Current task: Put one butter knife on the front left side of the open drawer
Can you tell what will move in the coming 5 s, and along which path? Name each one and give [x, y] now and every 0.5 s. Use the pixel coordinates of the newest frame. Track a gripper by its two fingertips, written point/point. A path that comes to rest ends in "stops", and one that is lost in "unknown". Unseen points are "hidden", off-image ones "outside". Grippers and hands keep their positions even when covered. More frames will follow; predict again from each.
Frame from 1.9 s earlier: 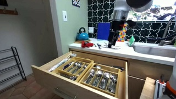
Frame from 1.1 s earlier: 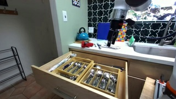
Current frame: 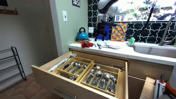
silver butter knife: [99, 46] [99, 46] [99, 46] [99, 46] [99, 46] [99, 47] [98, 47] [98, 46] [98, 44] [98, 42] [96, 47]
gripper: [103, 41]/[96, 41] [105, 43]/[99, 44] [105, 43]/[98, 44] [104, 45]/[98, 45] [103, 46]/[97, 47] [103, 47]/[96, 48] [100, 48]/[97, 49] [100, 48]/[98, 48] [102, 44]/[100, 44] [103, 42]/[102, 42] [103, 47]/[102, 48]

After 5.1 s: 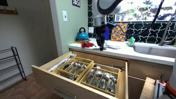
silver butter knife: [95, 49] [87, 57] [83, 59] [80, 59] [76, 61] [71, 65] [67, 69] [66, 71] [66, 75] stops
gripper: [102, 49]/[102, 50] [95, 58]/[95, 59] [94, 58]/[94, 59] [89, 57]/[88, 58] [80, 63]/[79, 64] [75, 67]/[74, 68] [73, 70]/[72, 71] [72, 72]/[71, 73] [72, 74]/[71, 75] [72, 70]/[67, 72] [74, 53]/[68, 54]

